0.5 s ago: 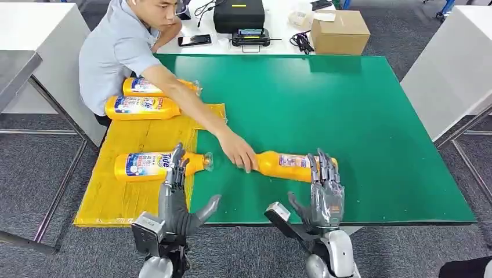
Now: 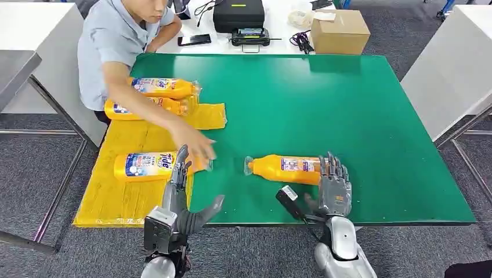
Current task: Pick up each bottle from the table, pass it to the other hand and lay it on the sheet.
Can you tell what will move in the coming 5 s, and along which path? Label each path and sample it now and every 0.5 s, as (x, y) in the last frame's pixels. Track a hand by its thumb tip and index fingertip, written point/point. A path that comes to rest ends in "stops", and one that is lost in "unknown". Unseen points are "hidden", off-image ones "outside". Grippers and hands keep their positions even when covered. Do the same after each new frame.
orange detergent bottle: (293, 169) (293, 169) (293, 170) (294, 167) (293, 166) (280, 160) (261, 161) (242, 162) (226, 162) stops
orange detergent bottle: (161, 165) (155, 148) (150, 132) stops
left robot hand: (223, 197)/(184, 146) (232, 202)/(198, 150) (241, 208)/(212, 154) (244, 210)/(217, 155) (245, 210)/(220, 155) (234, 197)/(201, 147) (234, 191)/(201, 146) (234, 186)/(200, 146) (234, 180)/(200, 146) (233, 176)/(199, 144) (235, 178)/(208, 143)
right robot hand: (305, 194)/(321, 155) (302, 191)/(318, 153) (299, 188)/(315, 152) (299, 184)/(315, 156) (301, 183)/(315, 155) (294, 187)/(300, 157) (276, 187)/(280, 156) (259, 188)/(261, 156) (243, 190)/(244, 156) (233, 192)/(239, 158) (229, 196)/(240, 159)
person's hand: (214, 141)/(213, 160) (211, 103)/(211, 117) (207, 65)/(208, 73) (204, 58)/(206, 64) stops

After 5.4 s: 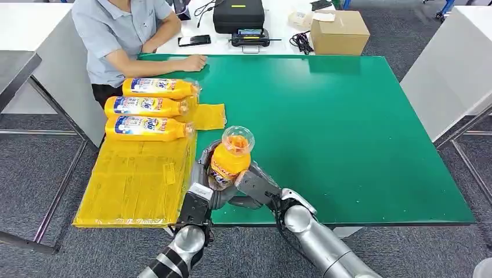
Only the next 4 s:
orange detergent bottle: (229, 161) (218, 159) (199, 159) (161, 164) (164, 167) (167, 170) (168, 172) stops
left robot hand: (238, 183)/(219, 142) (230, 176)/(210, 139) (216, 172)/(198, 137) (185, 177)/(181, 142) (187, 188)/(185, 150) (188, 199)/(190, 157) (194, 203)/(196, 160) (203, 202)/(203, 159) (212, 201)/(211, 158)
right robot hand: (229, 200)/(243, 160) (233, 202)/(241, 156) (238, 205)/(241, 155) (246, 209)/(251, 161) (247, 209)/(255, 161) (248, 209)/(260, 161) (250, 209)/(262, 162) stops

